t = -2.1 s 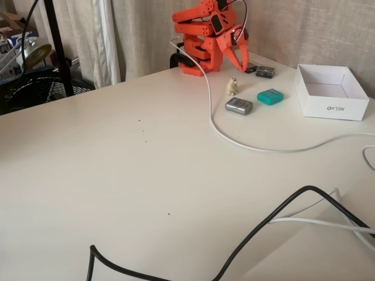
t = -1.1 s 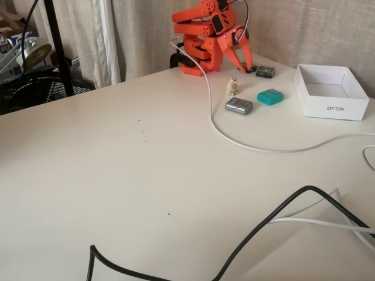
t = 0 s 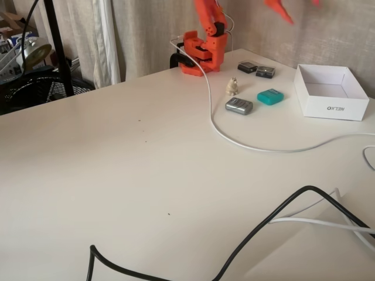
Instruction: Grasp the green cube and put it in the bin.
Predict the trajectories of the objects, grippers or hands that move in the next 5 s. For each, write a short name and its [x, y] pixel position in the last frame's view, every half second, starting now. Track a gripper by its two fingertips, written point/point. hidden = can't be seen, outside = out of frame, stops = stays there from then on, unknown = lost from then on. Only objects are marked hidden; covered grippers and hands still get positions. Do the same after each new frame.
teal green plastic case: [270, 97] [270, 97] [270, 97] [270, 97] [270, 97] [270, 98] [275, 93] [305, 71] [322, 61] [331, 85] [339, 99]
orange robot gripper: [292, 23]/[318, 5] [273, 65]/[300, 64] [258, 82]/[282, 89] [254, 92]/[276, 103] [258, 95]/[279, 105] [262, 95]/[279, 105] [267, 92]/[285, 99] [296, 75]/[318, 70] [312, 68]/[333, 58] [316, 79]/[341, 67] [314, 68]/[342, 51]

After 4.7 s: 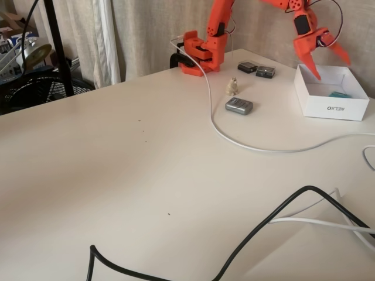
orange robot gripper: [321, 80]/[349, 65] [309, 60]/[337, 42] [273, 64]/[296, 47] [244, 69]/[260, 56] [240, 74]/[246, 71] [240, 74]/[243, 72] stops

